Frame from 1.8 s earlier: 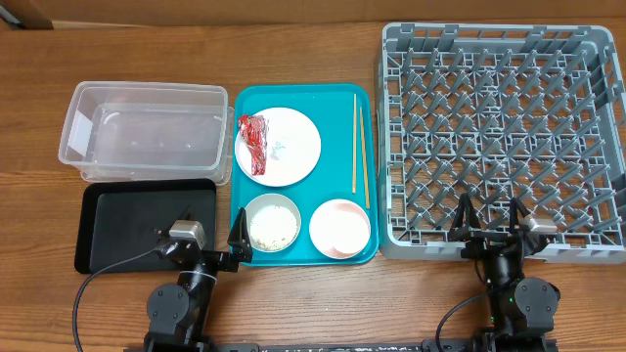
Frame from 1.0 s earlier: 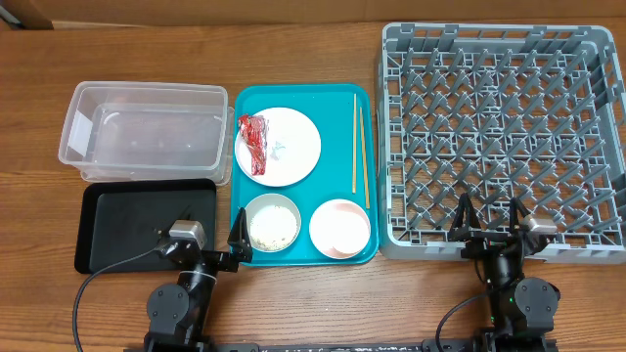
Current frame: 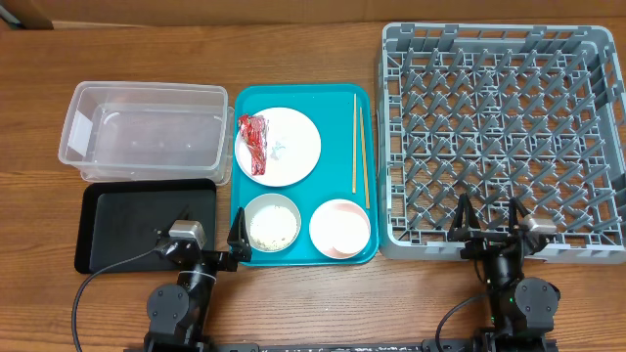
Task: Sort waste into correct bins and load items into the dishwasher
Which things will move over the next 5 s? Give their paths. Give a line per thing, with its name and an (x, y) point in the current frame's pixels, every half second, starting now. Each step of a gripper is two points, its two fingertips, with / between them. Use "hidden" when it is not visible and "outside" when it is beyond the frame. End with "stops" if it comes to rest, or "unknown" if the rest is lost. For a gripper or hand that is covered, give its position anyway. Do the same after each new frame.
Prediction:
white cup: (341, 230) (341, 230) (341, 230) (342, 230) (344, 228) (338, 176) (336, 167) (389, 184) (425, 208) (416, 223) (414, 225)
robot's left gripper: (192, 207)/(240, 210) (193, 199)/(244, 208) (211, 168)/(263, 171) (313, 210)/(346, 220) (326, 224)/(327, 224) (311, 161)/(311, 161) (320, 166)/(320, 166) (295, 176)/(318, 175) (275, 177)/(307, 179) (257, 181)/(293, 180) (289, 213)/(308, 214)
robot's right gripper: (463, 195)/(511, 198) (443, 209)/(491, 196) (454, 179)/(504, 178) (439, 172)/(485, 172) (438, 177)/(483, 178) (410, 175)/(439, 164) (347, 192)/(353, 162) (381, 172)/(399, 163) (433, 214)/(462, 223) (404, 193)/(446, 206) (409, 168)/(451, 178)

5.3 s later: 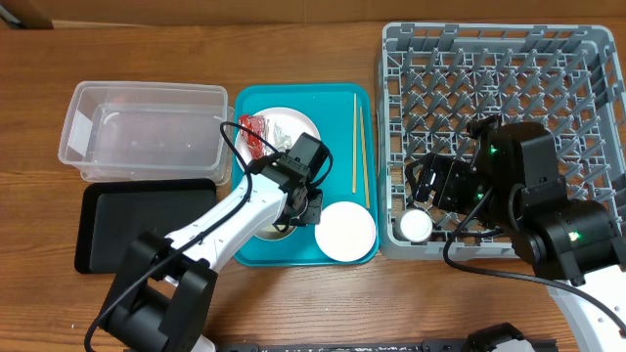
grey bowl: (272, 212) (253, 208) (209, 203) (196, 205) (193, 194) (197, 193) (201, 192) (236, 194) (267, 229) (274, 232) (276, 232)
white rice: (273, 217) (251, 214) (200, 212) (176, 230) (176, 231) (176, 230) stops
robot's left gripper: (300, 216)/(301, 216) (279, 200)/(279, 200) (217, 192)/(217, 192) (182, 190)/(182, 190) (180, 184)/(180, 184) (181, 182)/(181, 182) (191, 181)/(191, 181) (242, 193)/(242, 193) (287, 226)/(295, 227) (273, 129)/(303, 129) (287, 160)/(288, 160)

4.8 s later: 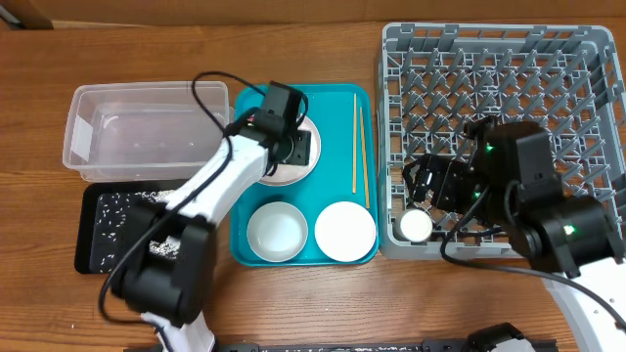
red wrapper: hidden (253, 143) (253, 143) (253, 143) (253, 140) (170, 131) (202, 146) stops
crumpled white tissue: hidden (268, 131) (176, 135) (160, 136) (160, 136) (160, 136) hidden (160, 136) stops
robot's left gripper: (279, 150)/(302, 152) (254, 122)/(254, 122) (198, 108)/(223, 103) (254, 154)/(275, 155) (258, 149)/(258, 149) (169, 123)/(191, 117) (170, 134)/(230, 125) (159, 160)/(228, 157) (146, 118)/(216, 121) (171, 186)/(230, 195) (197, 202)/(248, 211)

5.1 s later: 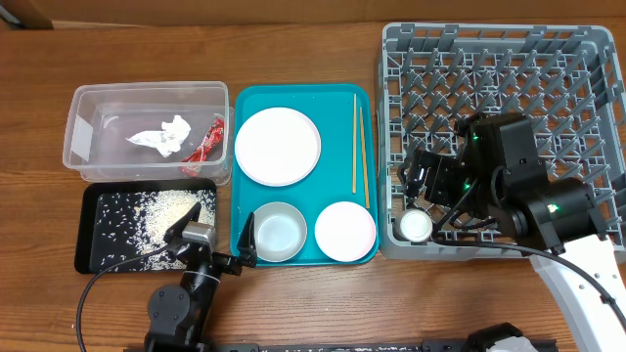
grey bowl: (276, 232) (276, 232) (276, 232) (276, 232) (276, 232) (278, 232) (323, 189) (385, 122) hidden (509, 100) (492, 117)
robot's right gripper: (401, 173)/(448, 185) (401, 173)/(448, 185) (396, 152)/(442, 163) (339, 202)/(374, 197) (311, 233)/(330, 226) (302, 225)/(309, 222) (324, 188)/(324, 188) (501, 115)/(501, 115) (528, 126)/(528, 126) (519, 116)/(519, 116) (530, 124)/(531, 124)

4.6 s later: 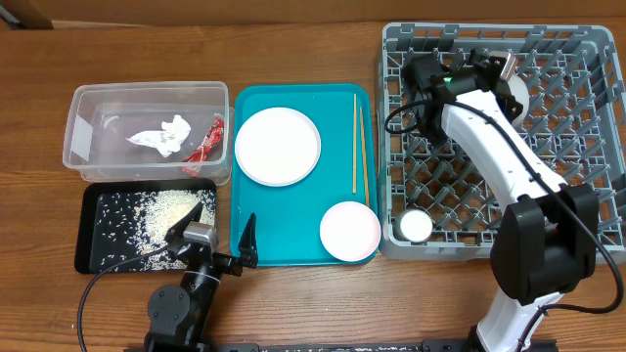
grey bowl: (509, 100) (488, 121) (467, 143) (452, 157) (452, 157) (452, 157) hidden (452, 157) stops
pink bowl: (350, 232) (350, 232) (350, 232) (350, 232) (345, 232) (337, 232) hidden (566, 90) hidden (546, 130) (550, 129)
robot's right gripper: (523, 111)/(524, 111) (522, 125)/(523, 125) (468, 142)/(489, 141) (336, 202)/(363, 187) (356, 215)/(367, 204) (349, 195)/(349, 194) (461, 119)/(462, 119) (624, 136)/outside (591, 153)/(591, 153) (549, 141)/(550, 141) (576, 143)/(576, 143)

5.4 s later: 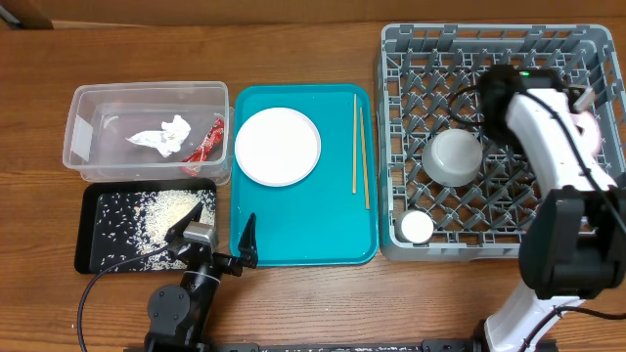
pink bowl: (574, 135) (515, 154) stops
pale pink plate: (278, 147) (278, 147) (278, 147) (278, 165) (318, 155) (383, 117) (449, 79) (463, 72) stops
wooden chopstick: (354, 144) (354, 144) (354, 144) (354, 144) (354, 144) (354, 144) (354, 144) (354, 144) (353, 145) (342, 150) (387, 102)
robot's right gripper: (581, 156)/(581, 156) (491, 144)/(517, 149) (301, 137)/(330, 135) (316, 175)/(317, 175) (381, 113)/(381, 113) (512, 54)/(512, 54) (474, 77)/(500, 76) (327, 133)/(355, 126) (345, 161)/(361, 159) (348, 174)/(348, 174) (404, 89)/(404, 89)

